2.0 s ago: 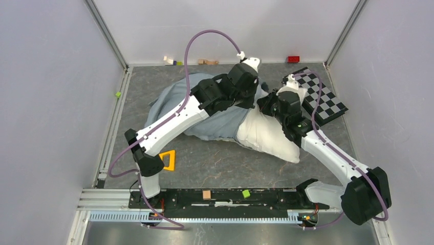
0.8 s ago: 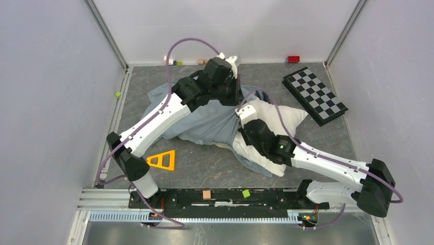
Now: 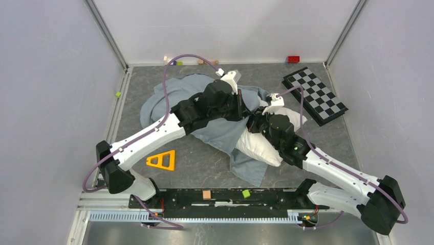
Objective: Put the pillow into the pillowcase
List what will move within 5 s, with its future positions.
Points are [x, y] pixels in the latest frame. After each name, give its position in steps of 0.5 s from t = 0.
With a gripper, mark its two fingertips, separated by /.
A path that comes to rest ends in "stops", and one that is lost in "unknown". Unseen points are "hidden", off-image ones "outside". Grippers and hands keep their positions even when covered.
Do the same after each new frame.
white pillow: [241, 123] [240, 125] [240, 126] [239, 121] [237, 121] [231, 130] [228, 118] [230, 114] [232, 118] [236, 129] [235, 123]
blue, beige and green pillowcase: [207, 118] [207, 120] [207, 120] [204, 112] [201, 113] [199, 128] [205, 113] [207, 109] [209, 113] [213, 128] [208, 115]
orange triangular frame: [163, 160] [163, 160] [163, 160] [163, 160] [163, 160] [163, 160] [163, 160] [163, 160] [163, 160] [163, 160] [158, 151]
robot's left gripper: [251, 114]/[251, 114] [217, 135]/[234, 138] [223, 141]/[223, 141] [229, 126]/[229, 126] [255, 107]/[255, 107] [271, 95]/[271, 95] [255, 82]/[256, 82] [237, 104]/[258, 108] [245, 115]/[245, 115] [266, 116]/[266, 116] [240, 92]/[240, 92]
robot's right gripper: [244, 114]/[244, 114] [246, 118]/[246, 118] [244, 121]/[256, 119] [252, 136]/[272, 126] [255, 104]/[255, 104] [254, 105]/[254, 105] [255, 103]/[255, 103] [258, 94]/[258, 94] [261, 93]/[261, 93] [265, 96]/[265, 96] [270, 84]/[286, 91]

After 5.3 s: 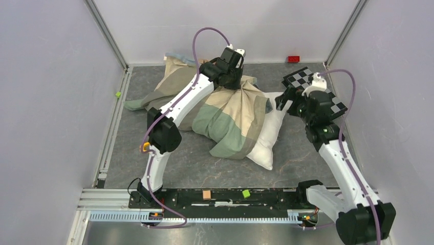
white pillow: [235, 118] [235, 120] [235, 120] [230, 116] [229, 113] [229, 112] [228, 111] [221, 100] [217, 96] [217, 96] [215, 112]
blue, beige and green pillowcase: [207, 106] [203, 108] [202, 107] [202, 103] [206, 100] [205, 100] [206, 99] [206, 95] [202, 91] [202, 91] [191, 106]
robot's left gripper: [238, 88]/[238, 88] [233, 98]/[253, 104] [234, 123]/[247, 128] [253, 112]/[253, 112] [277, 116]/[277, 116] [250, 81]/[250, 81] [259, 88]/[259, 88] [248, 95]/[269, 102] [201, 124]/[222, 130] [221, 115]/[221, 115] [263, 93]/[263, 93]
robot's right gripper: [276, 99]/[294, 103] [259, 125]/[270, 128] [260, 127]/[271, 129] [256, 128]/[261, 130] [257, 122]/[257, 122] [259, 125]/[274, 124] [248, 144]/[258, 141] [247, 107]/[247, 107] [244, 105]/[244, 105] [246, 106]/[246, 106] [248, 109]/[248, 109]

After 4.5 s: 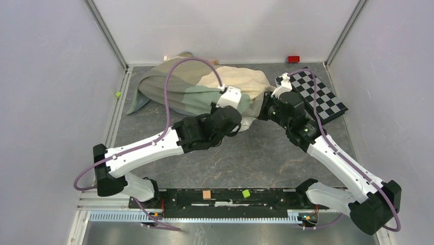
white pillow: [217, 96] [214, 114] [214, 113] [214, 112] [216, 115] [219, 119] [221, 122] [219, 125] [217, 126] [217, 126] [223, 117]
blue, beige and green pillowcase: [202, 91] [190, 107] [190, 107] [190, 107] [197, 110] [205, 113] [213, 116] [213, 117] [212, 118] [211, 118] [210, 112]
robot's left gripper: [225, 114]/[225, 114] [261, 89]/[261, 89] [252, 77]/[252, 77] [256, 76]/[256, 76] [258, 74]/[258, 74] [256, 80]/[273, 87] [220, 106]/[237, 112] [224, 109]/[231, 112] [225, 109]/[229, 111] [211, 115]/[225, 121] [222, 113]/[226, 114]
robot's right gripper: [246, 106]/[246, 106] [248, 110]/[248, 110] [261, 108]/[280, 103] [253, 121]/[270, 108] [232, 125]/[232, 125] [265, 119]/[265, 119] [262, 118]/[278, 120] [251, 138]/[265, 138] [250, 128]/[267, 128] [255, 127]/[257, 127] [255, 102]/[274, 100]

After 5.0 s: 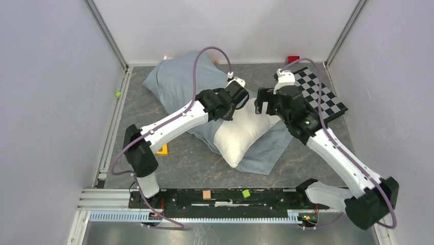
white pillow: [223, 116] [223, 115] [223, 110] [223, 106] [224, 108] [225, 107] [226, 107] [227, 108] [227, 107] [227, 101] [230, 100]
blue, beige and green pillowcase: [210, 112] [211, 111] [208, 107] [206, 104] [206, 104] [206, 104] [206, 104] [206, 104] [206, 104] [205, 96] [208, 103]
robot's left gripper: [222, 112]/[226, 113] [225, 109]/[225, 109] [258, 108]/[258, 108] [230, 104]/[241, 107] [220, 100]/[237, 106] [220, 97]/[235, 102] [221, 92]/[237, 98] [218, 94]/[233, 101] [224, 92]/[224, 92] [253, 90]/[253, 90] [238, 73]/[238, 73]
robot's right gripper: [256, 102]/[276, 100] [245, 134]/[260, 133] [242, 113]/[242, 113] [241, 114]/[250, 116] [241, 123]/[252, 128] [244, 123]/[244, 123] [247, 123]/[247, 123] [247, 124]/[247, 124] [250, 122]/[250, 122] [251, 116]/[251, 116] [277, 101]/[294, 106]

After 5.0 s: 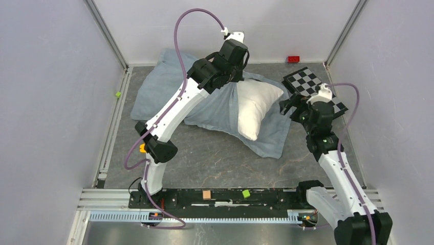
white pillow: [231, 100] [234, 101] [240, 100] [244, 98] [261, 72] [261, 49] [245, 43] [230, 59] [219, 82] [221, 102] [223, 113]
blue, beige and green pillowcase: [208, 104] [211, 104] [216, 104] [220, 100] [254, 83] [256, 69] [232, 58] [223, 66] [210, 82] [204, 90] [201, 94]
robot's left gripper: [238, 73]/[238, 73] [237, 69]/[237, 69] [235, 58]/[235, 58] [233, 53]/[233, 53] [223, 20]/[223, 20] [237, 31]/[237, 31] [215, 5]/[215, 5] [221, 15]/[221, 15] [228, 87]/[229, 87] [227, 105]/[247, 110] [229, 105]/[246, 114]
robot's right gripper: [281, 102]/[297, 108] [280, 127]/[295, 134] [271, 118]/[282, 126] [272, 106]/[272, 106] outside outside outside [253, 47]/[253, 47] [240, 104]/[240, 104] [256, 128]/[257, 129] [258, 127]/[265, 130]

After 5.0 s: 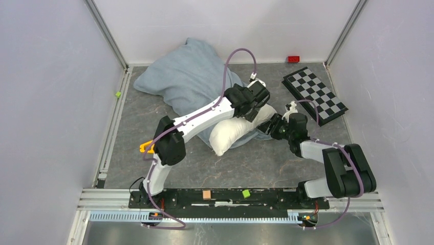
white pillow: [223, 114] [221, 107] [217, 98] [217, 99] [219, 99] [219, 98] [218, 97] [219, 104] [222, 109] stops
blue, beige and green pillowcase: [201, 94] [203, 96] [209, 99] [207, 100] stops
robot's left gripper: [229, 105]/[246, 114] [225, 98]/[225, 98] [218, 84]/[218, 84] [221, 88]/[221, 88] [223, 86]/[223, 86] [225, 86]/[225, 86] [221, 83]/[221, 83] [225, 90]/[225, 90] [235, 102]/[235, 102] [235, 101]/[235, 101] [229, 107]/[229, 107]
robot's right gripper: [259, 127]/[264, 130] [270, 121]/[270, 121] [280, 134]/[285, 135] [267, 115]/[274, 115] [246, 116]/[255, 118] [241, 105]/[250, 109] [248, 110]/[248, 110] [260, 118]/[260, 118] [262, 137]/[267, 138] [254, 129]/[267, 129] [272, 127]/[272, 127]

